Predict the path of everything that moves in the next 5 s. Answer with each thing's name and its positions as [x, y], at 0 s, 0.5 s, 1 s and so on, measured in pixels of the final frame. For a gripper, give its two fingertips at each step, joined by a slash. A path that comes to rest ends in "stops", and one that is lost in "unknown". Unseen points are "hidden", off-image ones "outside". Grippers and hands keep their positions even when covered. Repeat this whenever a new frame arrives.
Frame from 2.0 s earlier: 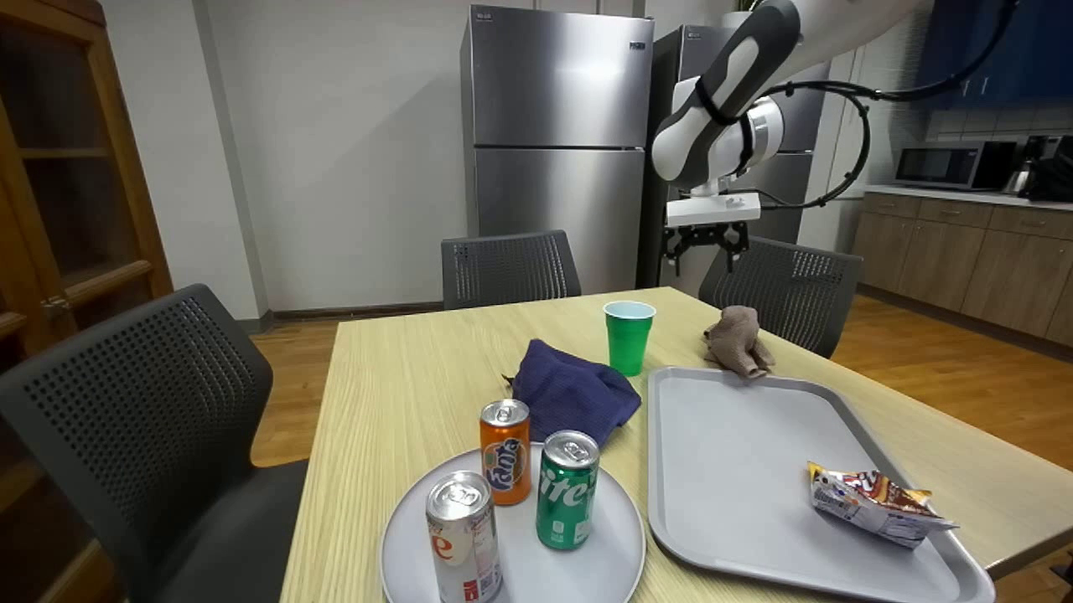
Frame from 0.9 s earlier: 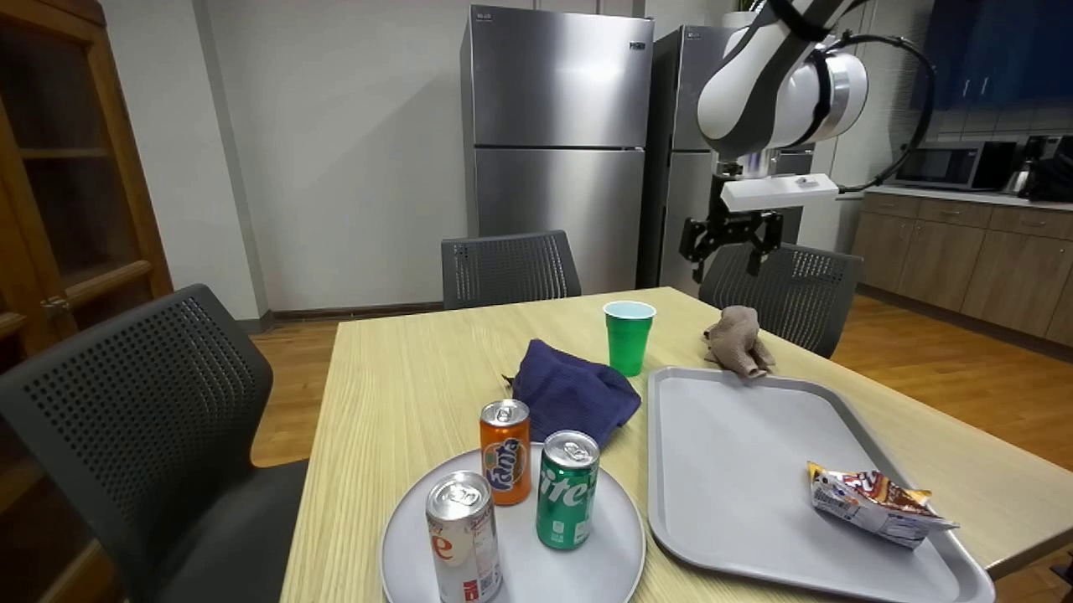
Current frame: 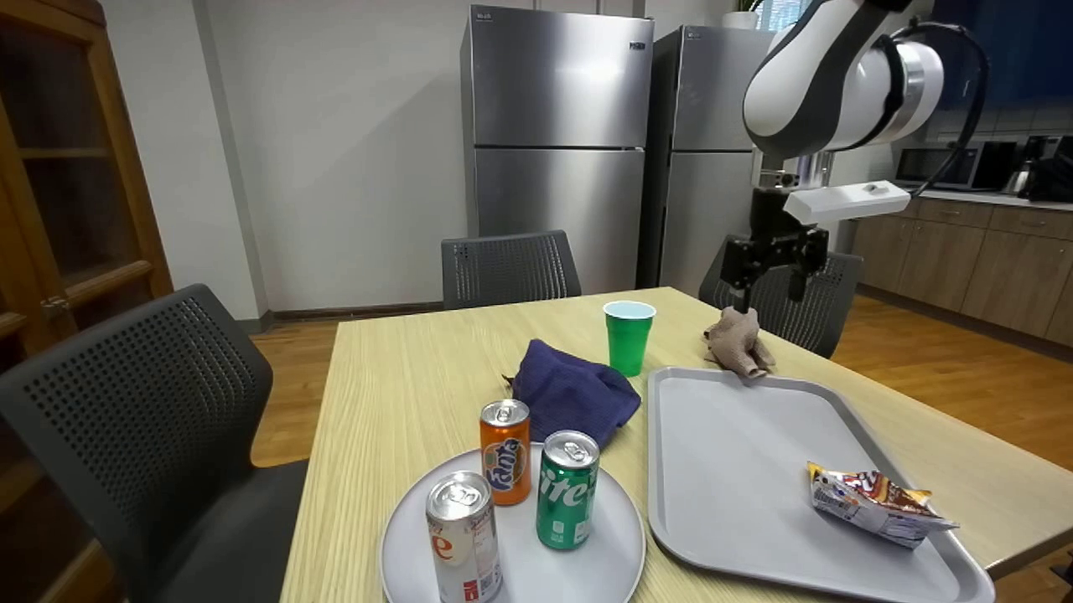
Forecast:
snack bag: [877, 504] [877, 504] [877, 504] [877, 504] [877, 504] [877, 504] [877, 504] [877, 504] [877, 504] [874, 500] [858, 469]
gripper: [792, 300]/[745, 312] [819, 322]/[762, 334] [861, 351]/[786, 361] [905, 394]/[817, 399] [943, 434]/[845, 432] [965, 482]/[860, 476] [958, 501]/[853, 491] [946, 498]/[843, 486] [914, 501]/[858, 493] [881, 495]/[880, 495] [869, 464]/[868, 464]

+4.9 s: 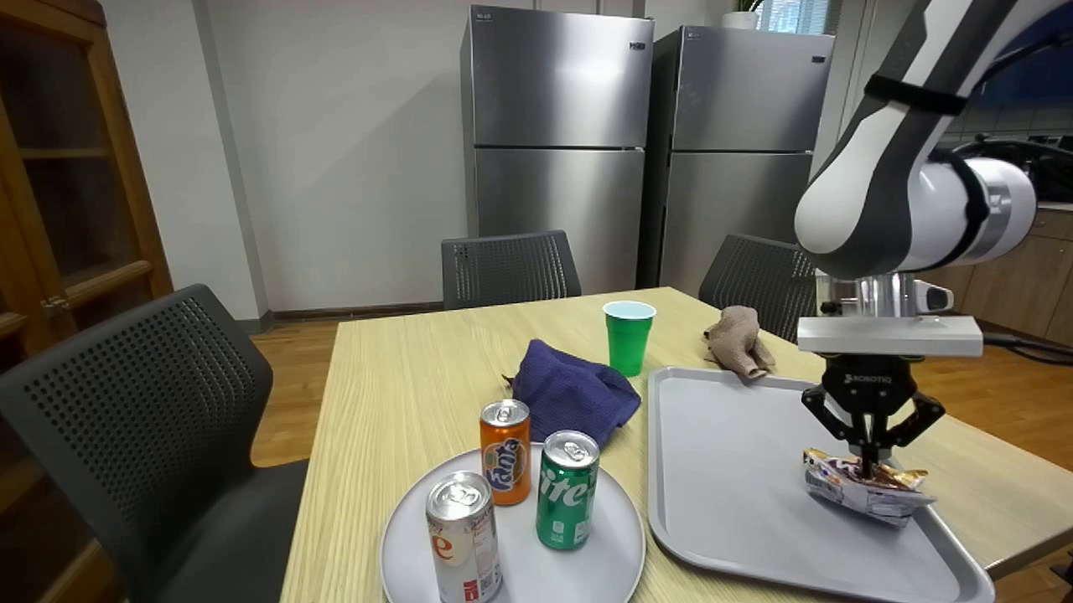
snack bag: [865, 486] [839, 422] [819, 374] [817, 348] [827, 345] [827, 349] [824, 353] [822, 358] stops
gripper: [874, 479]/[873, 478] [848, 414]/[847, 414] [817, 361]/[817, 361] [822, 339]/[821, 339] [836, 339]/[836, 339] [837, 344]/[836, 344] [830, 345]/[830, 345] [829, 349]/[827, 349] [838, 338]/[808, 338] [828, 300]/[773, 301] [796, 278]/[742, 282]

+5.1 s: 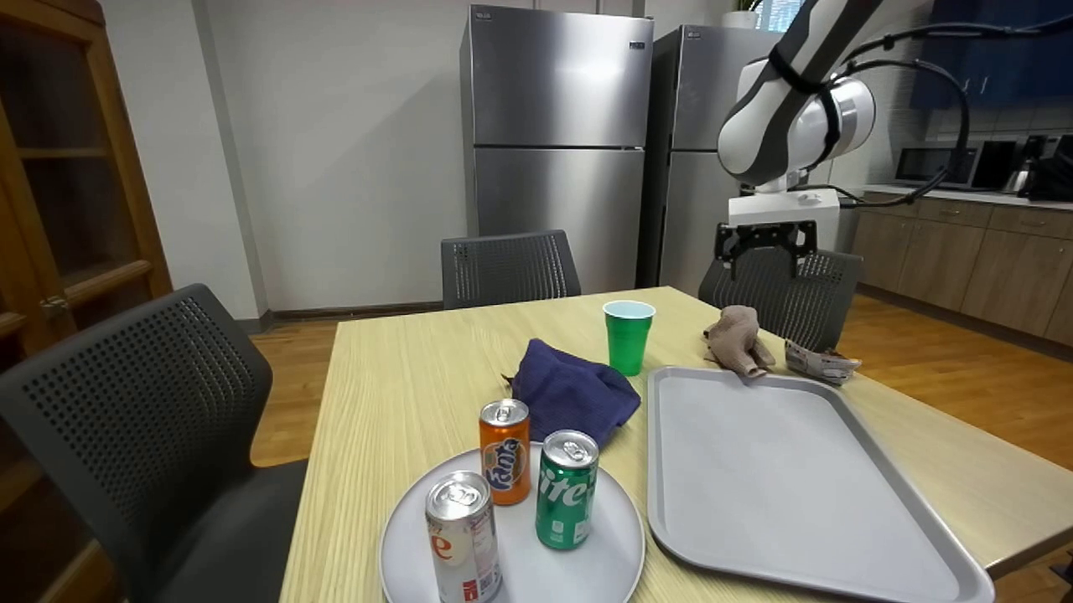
gripper: [791, 276]/[736, 281] [730, 260]/[677, 269] [652, 259]/[599, 269] [587, 270]/[530, 282] [538, 290]/[478, 307] [523, 325]/[464, 350] [521, 369]/[464, 399] [527, 397]/[471, 430] [529, 412]/[475, 447] [528, 420]/[484, 450] [521, 418]/[485, 442]

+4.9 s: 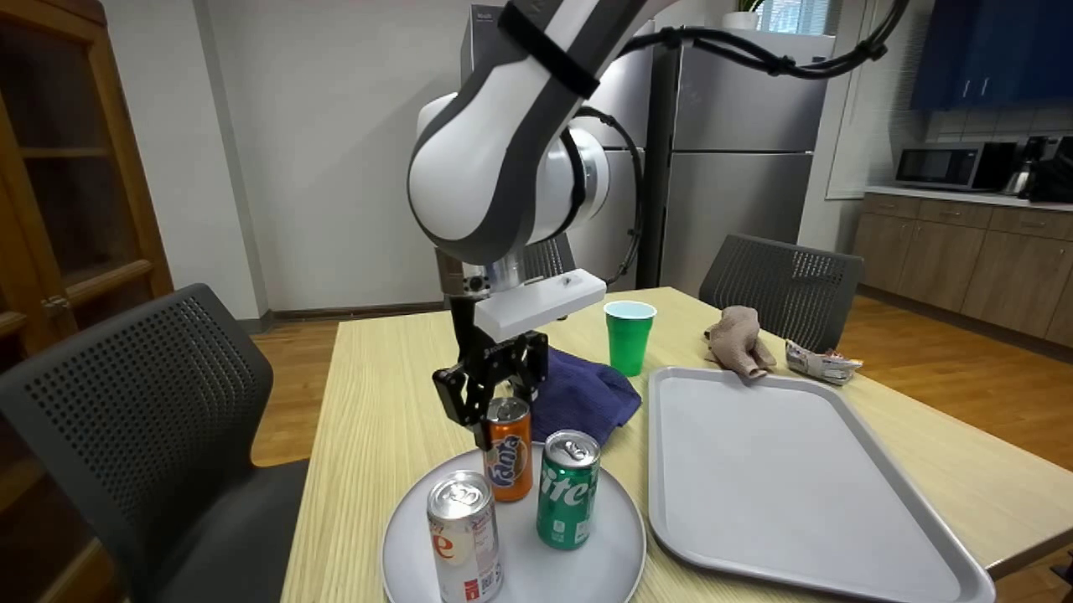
orange Fanta can: [508, 449] [514, 415] [521, 382] [542, 360] [583, 349] [628, 348] [678, 353] [722, 360] [741, 366] stops
gripper: [523, 422]/[487, 447] [512, 394]/[475, 416] [528, 360]/[492, 377] [558, 340]/[522, 355] [600, 330]/[563, 342] [645, 329]/[606, 340] [696, 339]/[656, 349] [748, 342]/[707, 350] [768, 357]/[727, 361] [767, 359]/[727, 361] [767, 351]/[716, 353]

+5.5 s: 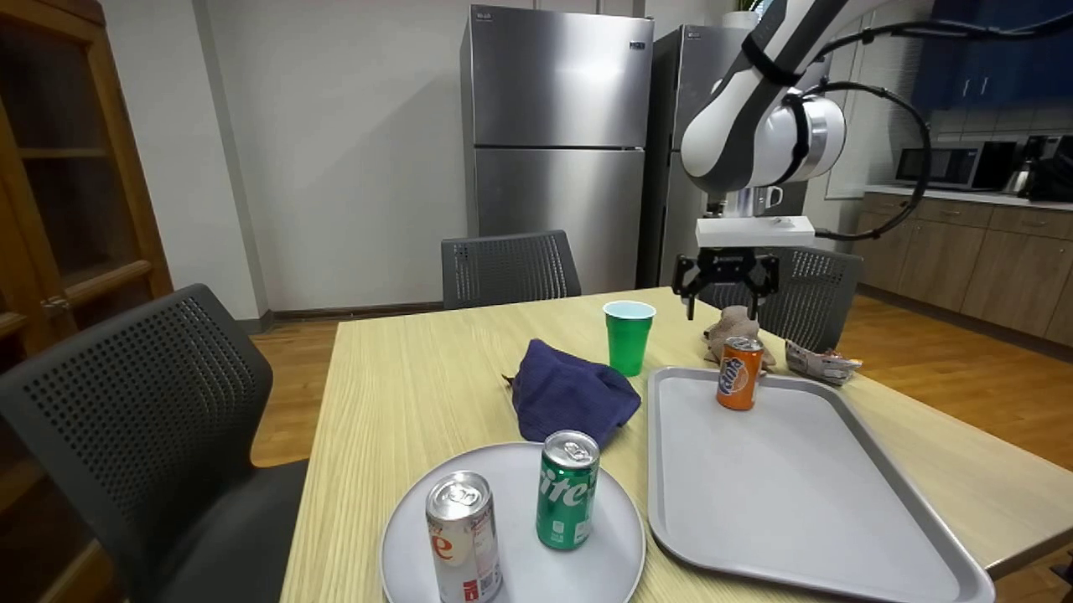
gripper: [750, 319]/[694, 321] [706, 295]/[651, 300] [649, 294]/[592, 301] [585, 311]/[522, 323] [554, 348]/[486, 370] [573, 383]/[507, 414] [587, 413]/[521, 446] [594, 435]/[528, 464] [592, 441]/[527, 471] [596, 447]/[531, 478] [601, 452]/[536, 485]

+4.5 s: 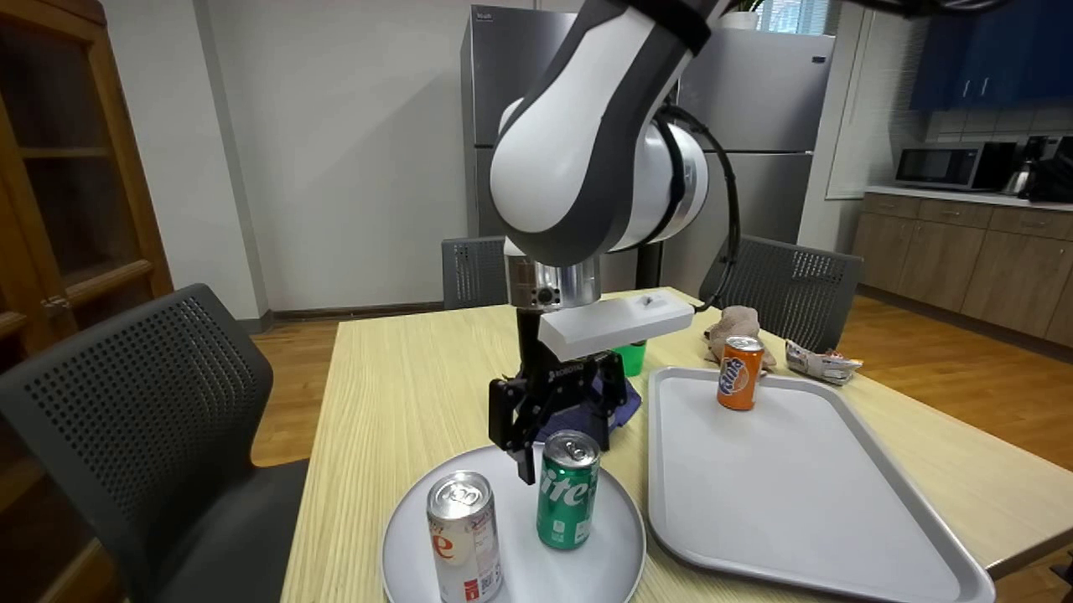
green Sprite can: [567, 491] [567, 491] [568, 490] [568, 485] [557, 461] [559, 403] [604, 372] [658, 370] [709, 380] [749, 391] [788, 400]
gripper: [596, 447]/[532, 479] [602, 452]/[537, 485] [610, 454]/[546, 488] [602, 467]/[559, 491] [587, 442]/[544, 464] [586, 385]/[542, 401] [632, 357]/[589, 370] [686, 356]/[644, 367] [737, 369]/[694, 378] [779, 381]/[733, 386] [822, 394]/[775, 397]

